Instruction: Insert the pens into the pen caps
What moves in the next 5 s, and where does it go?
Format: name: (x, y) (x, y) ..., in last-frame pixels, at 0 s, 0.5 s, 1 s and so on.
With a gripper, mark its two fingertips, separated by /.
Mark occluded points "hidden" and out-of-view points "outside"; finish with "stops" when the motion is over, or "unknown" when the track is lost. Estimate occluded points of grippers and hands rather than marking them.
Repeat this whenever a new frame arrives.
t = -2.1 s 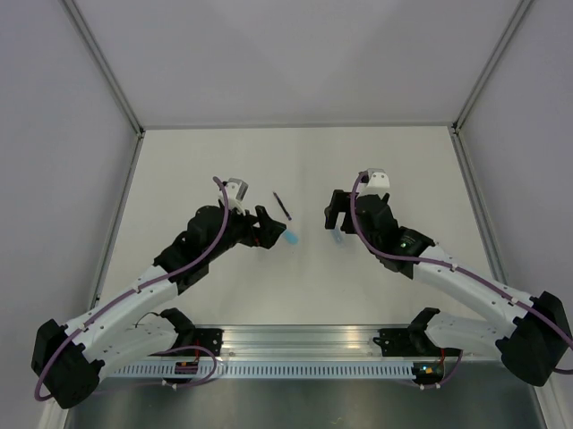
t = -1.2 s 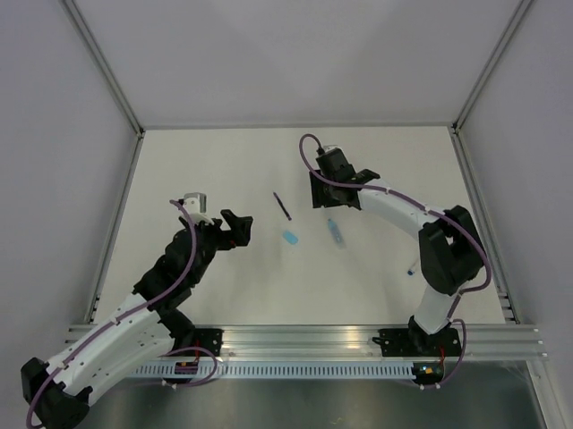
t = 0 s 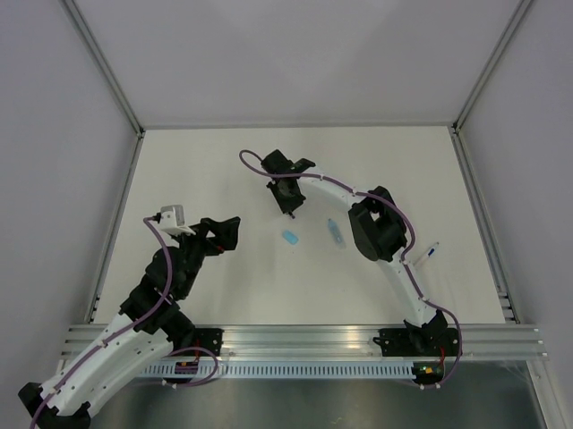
thin purple pen: (284, 205) (291, 204) (310, 200) (284, 215) (265, 230) (263, 233) (275, 229) (297, 220) (311, 217) (311, 219) (309, 221)
robot's left gripper: (211, 221)/(237, 217) (214, 222)/(240, 218) (231, 226)/(255, 222) (251, 233)/(269, 229) (262, 229)/(269, 228) (269, 229)/(270, 229) (268, 230)/(275, 230) (237, 216)/(260, 210) (195, 233)/(214, 224) (176, 258)/(195, 251) (185, 271)/(199, 267)
robot's right gripper: (287, 212)/(292, 210) (289, 215)/(289, 215) (317, 208)/(317, 208) (290, 232)/(290, 232) (268, 242)/(268, 242) (263, 247)/(269, 243) (266, 250)/(266, 250) (311, 227)/(311, 227) (308, 229)/(308, 229) (306, 233)/(306, 233) (306, 235)/(306, 235)

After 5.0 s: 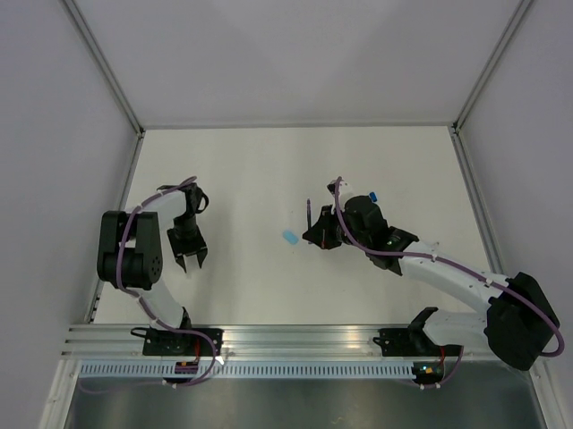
thin purple pen: (309, 222) (309, 222) (309, 222) (311, 221) (312, 220) (312, 220) (312, 220) (312, 221) (302, 228) (283, 241) (277, 246)
clear pen cap: (187, 271) (189, 271) (198, 265) (220, 253) (238, 248) (238, 248) (239, 249) (240, 249) (250, 234) (267, 206) (271, 204)
robot's left gripper: (186, 272)/(199, 268) (186, 275)/(196, 272) (194, 273)/(196, 273) (227, 252)/(232, 253) (229, 238)/(247, 243) (233, 246)/(246, 250) (238, 250)/(242, 251) (240, 251)/(240, 251) (246, 237)/(246, 237) (268, 205)/(268, 205) (271, 204)/(271, 204)
robot's right gripper: (306, 235)/(306, 235) (306, 235)/(306, 235) (306, 235)/(306, 235) (308, 235)/(308, 235) (309, 234)/(309, 234) (309, 234)/(309, 234) (309, 234)/(309, 234) (309, 234)/(309, 234) (301, 240)/(301, 240) (282, 255)/(282, 255) (277, 260)/(277, 260)

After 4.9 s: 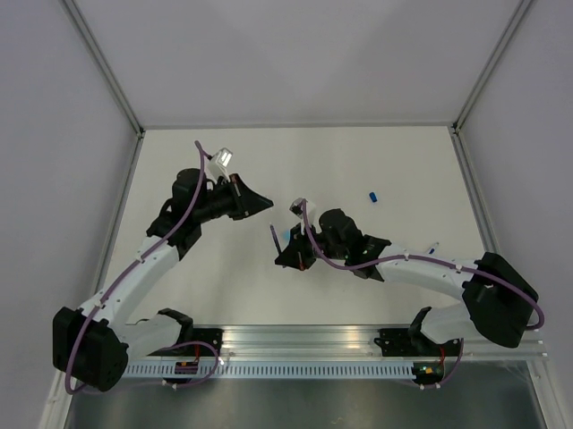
clear pen cap: (271, 204) (269, 209) (269, 210) (268, 209) (269, 211) (271, 217) (272, 218) (270, 216) (268, 220) (267, 223) (263, 219)
robot's left gripper: (271, 203)/(271, 203) (270, 211)/(270, 211) (270, 211)/(270, 211) (269, 210)/(269, 210) (269, 210)/(269, 210) (273, 218)/(273, 218) (273, 225)/(279, 226) (270, 218)/(280, 221) (273, 213)/(277, 215) (276, 226)/(276, 226) (272, 220)/(272, 220)

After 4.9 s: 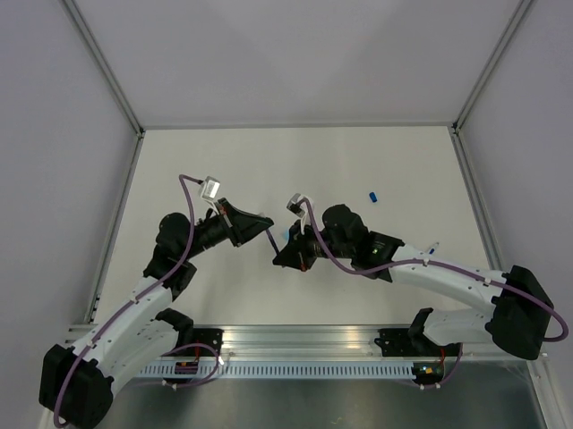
thin purple pen: (274, 246) (272, 239) (270, 234) (271, 223) (275, 199) (298, 194) (319, 216) stops
clear pen cap: (264, 220) (259, 214) (256, 209) (253, 201) (266, 173) (293, 167) hidden hidden hidden hidden hidden
robot's left gripper: (272, 221)/(273, 221) (268, 214)/(268, 214) (267, 211)/(267, 211) (263, 205)/(263, 205) (270, 208)/(283, 214) (245, 222)/(269, 222) (232, 230)/(258, 226) (229, 230)/(256, 225) (233, 234)/(259, 231) (237, 230)/(262, 228) (237, 230)/(262, 228)
robot's right gripper: (275, 257)/(275, 257) (274, 249)/(274, 249) (273, 244)/(273, 244) (274, 233)/(274, 233) (274, 210)/(274, 210) (297, 203)/(297, 203) (320, 223)/(320, 223) (319, 223)/(324, 223) (321, 213)/(332, 211) (330, 229)/(342, 225) (330, 233)/(340, 230)

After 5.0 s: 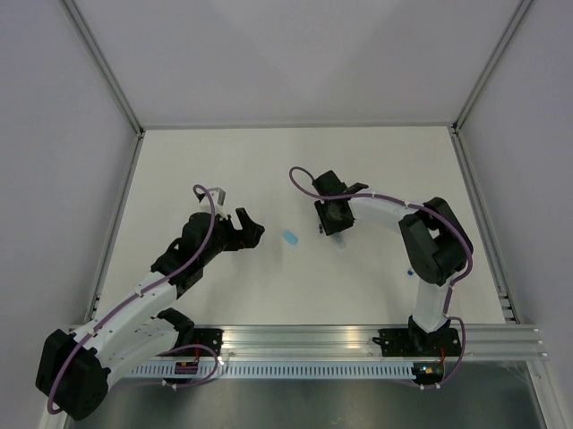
light blue highlighter: (336, 232) (335, 227) (303, 216) (269, 226) (268, 229) (273, 237) (272, 240) (271, 238) (247, 222) (218, 220) (212, 221)
robot's left gripper: (237, 230)/(262, 228) (242, 231)/(266, 231) (260, 232)/(279, 238) (261, 232)/(277, 238) (274, 241)/(275, 241) (280, 251)/(281, 252) (280, 257)/(280, 258) (281, 256)/(281, 257) (254, 232)/(256, 233) (227, 229)/(229, 229) (222, 229)/(223, 229)
robot's right gripper: (331, 233)/(339, 230) (336, 233)/(341, 231) (295, 214)/(300, 213) (266, 224)/(271, 224) (265, 227)/(273, 225) (269, 228)/(273, 226) (268, 235)/(271, 232) (276, 240)/(284, 233) (300, 237)/(315, 232) (289, 217)/(304, 230) (276, 223)/(293, 224)

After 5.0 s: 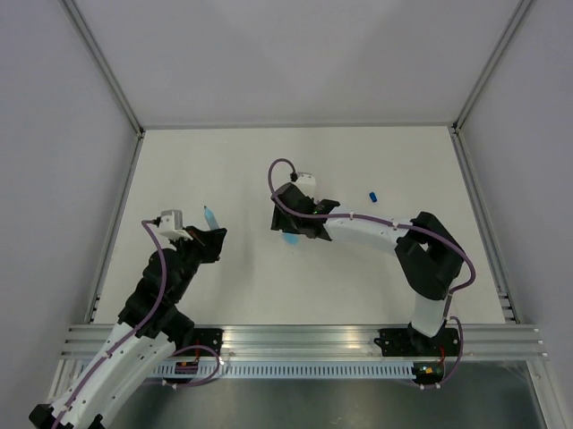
light blue highlighter: (212, 221) (212, 221) (212, 221) (212, 221) (213, 221) (214, 221) (217, 221) (220, 221) (225, 222) (248, 227) (268, 231)
light blue highlighter cap: (290, 237) (290, 237) (291, 239) (294, 243) hidden (296, 246) (296, 247) (297, 247) (297, 248) hidden hidden
robot's left gripper: (222, 229)/(223, 229) (222, 229)/(223, 229) (222, 229)/(223, 229) (222, 229)/(223, 229) (222, 229)/(224, 229) (222, 229)/(224, 229) (227, 229)/(229, 229) (229, 230)/(230, 230) (233, 230)/(234, 230) (268, 243)/(269, 243) (273, 245)/(274, 245)
robot's right gripper: (276, 222)/(293, 224) (275, 227)/(289, 223) (269, 234)/(281, 229) (271, 246)/(283, 241) (276, 251)/(289, 246) (282, 229)/(295, 227) (294, 245)/(307, 243) (294, 245)/(303, 244) (297, 245)/(303, 244) (312, 218)/(318, 218) (289, 186)/(295, 186)

